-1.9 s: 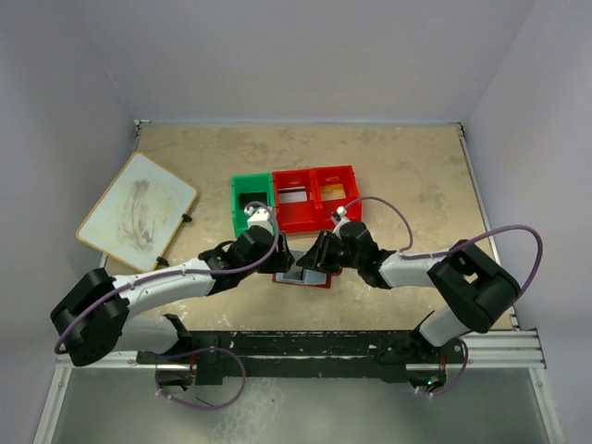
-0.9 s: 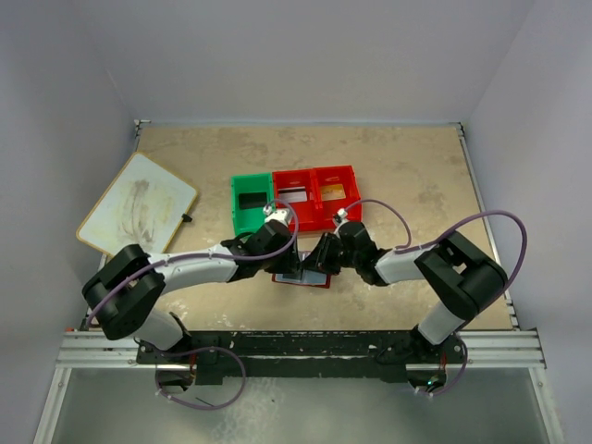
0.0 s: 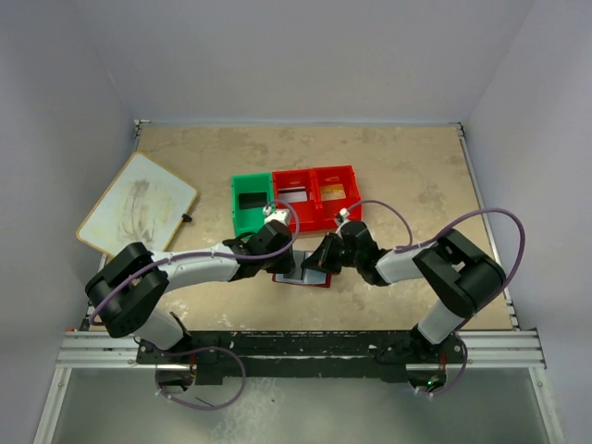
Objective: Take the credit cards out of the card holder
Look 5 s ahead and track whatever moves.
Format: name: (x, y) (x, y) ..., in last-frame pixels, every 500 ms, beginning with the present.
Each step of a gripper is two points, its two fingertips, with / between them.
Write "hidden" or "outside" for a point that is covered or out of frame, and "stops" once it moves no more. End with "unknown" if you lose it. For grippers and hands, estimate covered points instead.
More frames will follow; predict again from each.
black credit card: (294, 265) (296, 265) (297, 265) (297, 265) (297, 265) (301, 264) (302, 264) stops

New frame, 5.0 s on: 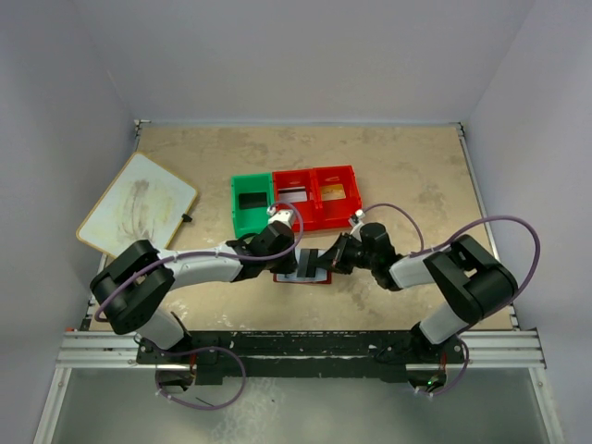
black credit card: (307, 263) (306, 263) (306, 263) (305, 263) (308, 262) (314, 255) (316, 253) (314, 258) (312, 257) (312, 256) (317, 240)
robot's left gripper: (291, 265)/(296, 265) (294, 259)/(303, 260) (295, 262)/(300, 263) (295, 263)/(298, 263) (293, 263)/(295, 263) (292, 264)/(295, 264) (290, 266)/(294, 267) (296, 266)/(304, 267) (299, 266)/(306, 267) (297, 265)/(304, 266) (268, 244)/(287, 245)
robot's right gripper: (314, 262)/(314, 262) (312, 262)/(312, 262) (312, 262)/(312, 262) (309, 262)/(310, 263) (310, 261)/(310, 261) (317, 254)/(317, 254) (319, 252)/(319, 252) (317, 257)/(317, 257) (313, 255)/(314, 255) (313, 253)/(313, 253) (321, 235)/(321, 235)

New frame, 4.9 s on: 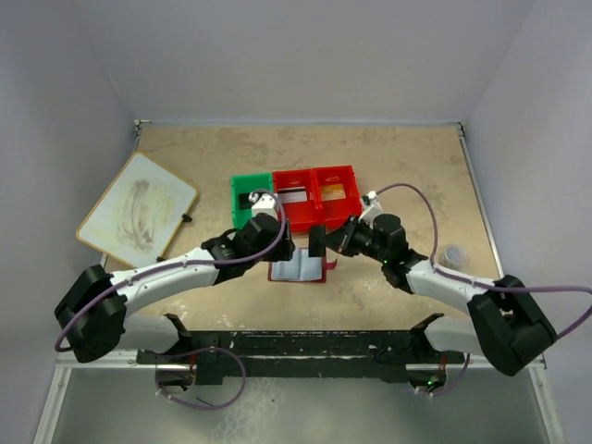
black credit card: (317, 241) (313, 232) (298, 218) (273, 200) hidden hidden hidden hidden hidden hidden hidden
robot's left gripper: (275, 246)/(293, 247) (219, 225)/(245, 220) (160, 222)/(188, 207) (147, 226)/(176, 211) (137, 225)/(166, 208) (137, 225)/(165, 208) (136, 225)/(164, 208) (136, 225)/(165, 208) (139, 225)/(167, 209) stops
robot's right gripper: (320, 238)/(320, 238) (320, 227)/(320, 227) (298, 220)/(298, 220) (276, 199)/(276, 199) (254, 196)/(254, 196) (252, 196)/(252, 196) (250, 193)/(250, 193) (252, 193)/(252, 193) (250, 200)/(251, 192) (251, 204)/(254, 193) (251, 207)/(257, 185)

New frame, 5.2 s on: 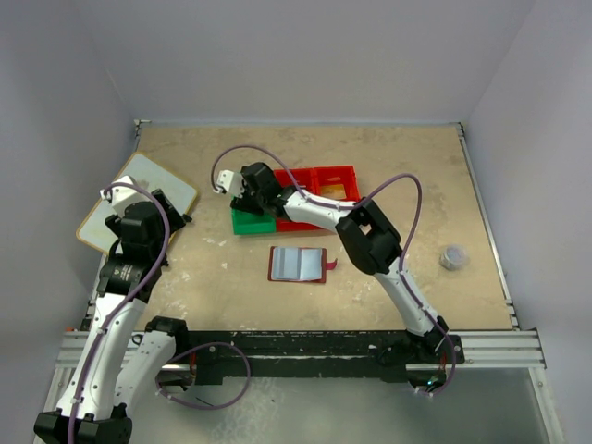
robot's right gripper: (252, 201)/(259, 180) (251, 203)/(258, 182) (253, 167)/(280, 146) (289, 171)/(319, 167) (293, 242)/(319, 241) (280, 257)/(304, 256) (277, 260)/(303, 259) (276, 256)/(300, 255) (278, 258)/(297, 257) stops

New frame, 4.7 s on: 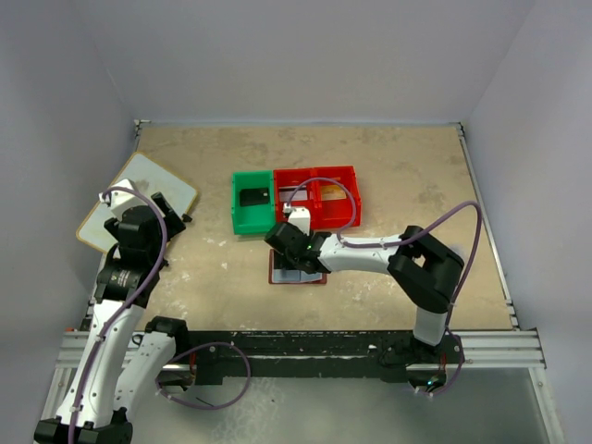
robot's left gripper: (142, 228)/(171, 212) (145, 228)/(174, 213) (145, 228)/(174, 213) (145, 228)/(174, 213) (145, 228)/(174, 213) (145, 228)/(174, 213) (146, 228)/(175, 213) (147, 228)/(176, 213) (148, 228)/(177, 214) (156, 227)/(184, 214) (177, 235)/(199, 219)

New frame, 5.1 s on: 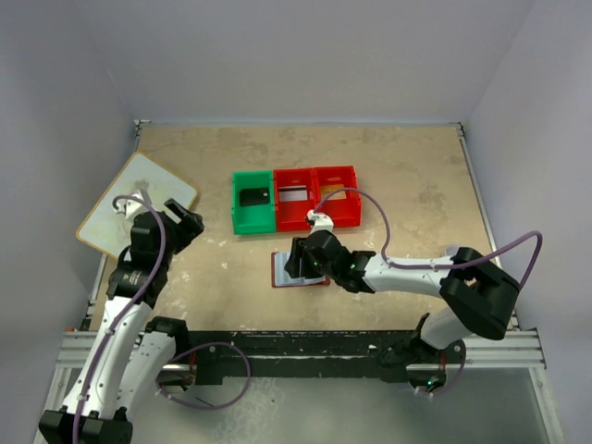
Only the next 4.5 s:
robot's left gripper: (178, 233)/(199, 217) (186, 239)/(206, 223) (188, 237)/(207, 222) (221, 246)/(237, 236) (267, 266)/(283, 264) (284, 274)/(300, 274) (288, 274)/(302, 274) (288, 275)/(300, 274) (290, 275)/(303, 274) (318, 280)/(332, 281)
robot's right gripper: (286, 266)/(302, 264) (281, 259)/(302, 258) (284, 261)/(298, 260) (285, 265)/(295, 265) (291, 264)/(297, 265) (291, 263)/(298, 265) (290, 262)/(300, 264) (299, 266)/(303, 267) (304, 264)/(308, 265) (315, 256)/(323, 259)

